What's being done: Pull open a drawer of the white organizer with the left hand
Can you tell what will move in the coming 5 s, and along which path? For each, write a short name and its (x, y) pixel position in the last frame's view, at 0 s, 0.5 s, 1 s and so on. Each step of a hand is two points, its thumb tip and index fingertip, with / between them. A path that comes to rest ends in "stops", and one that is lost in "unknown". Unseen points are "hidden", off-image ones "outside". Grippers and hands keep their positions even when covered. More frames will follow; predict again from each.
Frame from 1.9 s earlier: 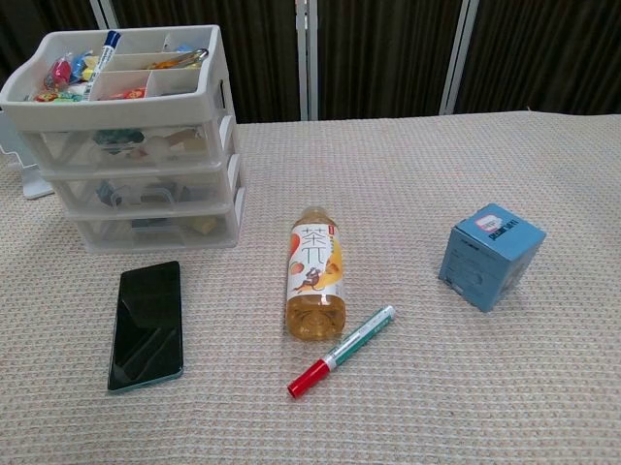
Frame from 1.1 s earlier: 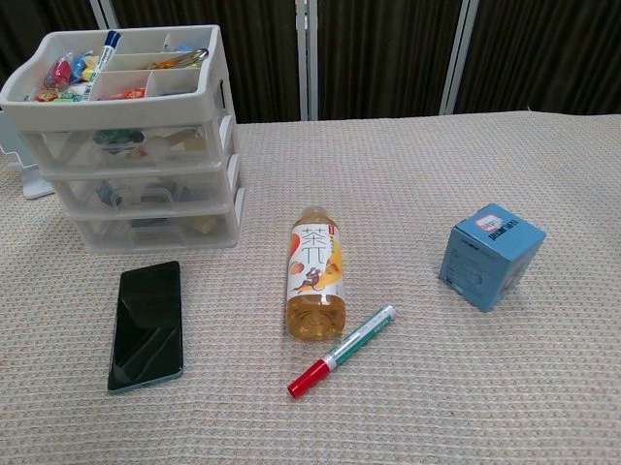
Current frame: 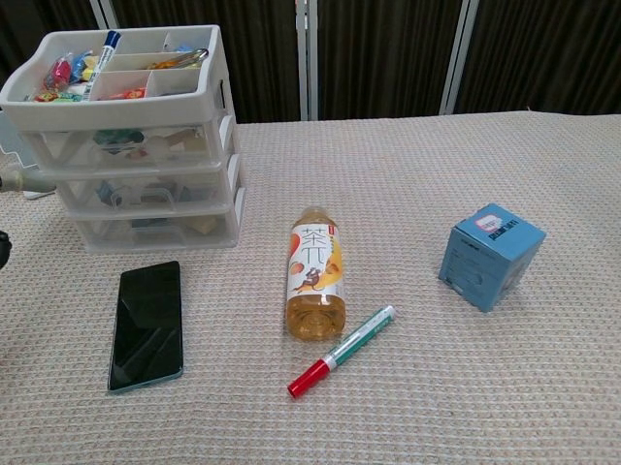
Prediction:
left robot hand: (0, 289)/(55, 186) (0, 279)/(98, 179) (40, 262)/(128, 161) (61, 255)/(144, 159) (77, 254)/(153, 163) (87, 249)/(161, 164) (93, 257)/(175, 171) (72, 270)/(160, 184) (27, 251)/(134, 165) (0, 205)/(101, 117) (0, 215)/(84, 139)

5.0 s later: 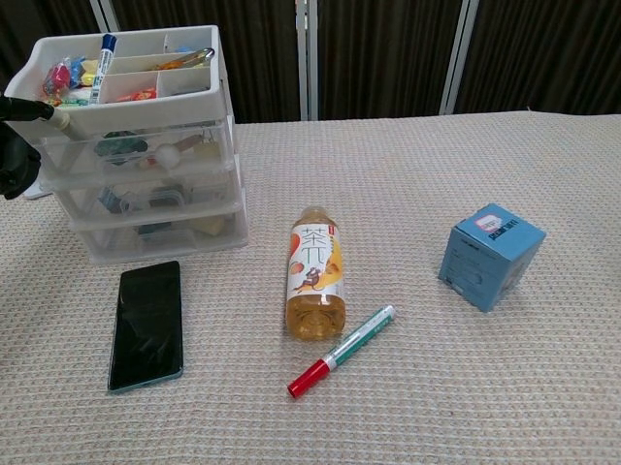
clear plastic drawer: (135, 145) (133, 156) (127, 174) (119, 189) (115, 195) stops
green toy tank: (120, 147) (116, 156) (112, 171) (102, 187) (102, 192) (102, 195) stops
left robot hand: (0, 215)/(84, 139) (0, 228)/(83, 168) (0, 247)/(75, 192) (0, 254)/(55, 202) (0, 257)/(59, 209) (0, 226)/(52, 171) (0, 179)/(41, 113) (11, 145)/(55, 79) (45, 176)/(82, 127) (59, 196)/(103, 152) (60, 202)/(112, 158)

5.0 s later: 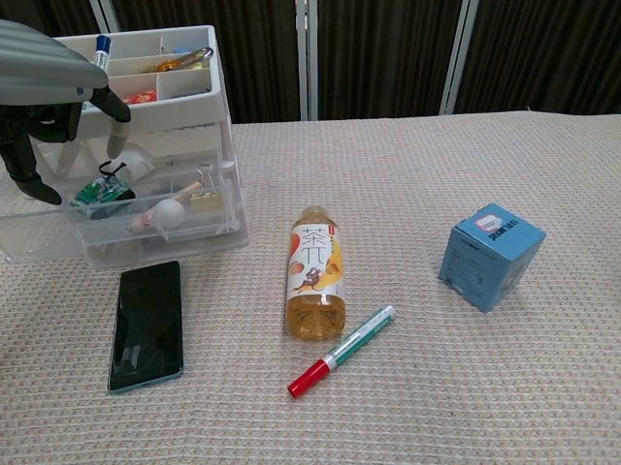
green toy tank: (103, 198) (103, 198) (103, 198) (100, 198) (99, 199) (99, 200) (106, 181) (104, 149) (54, 91) hidden hidden
left robot hand: (60, 202)/(112, 158) (70, 205)/(126, 164) (67, 214)/(131, 168) (68, 221)/(124, 179) (73, 219)/(115, 181) (81, 205)/(113, 184) (85, 184)/(119, 162) (82, 149)/(115, 126) (24, 88)/(65, 64) outside outside

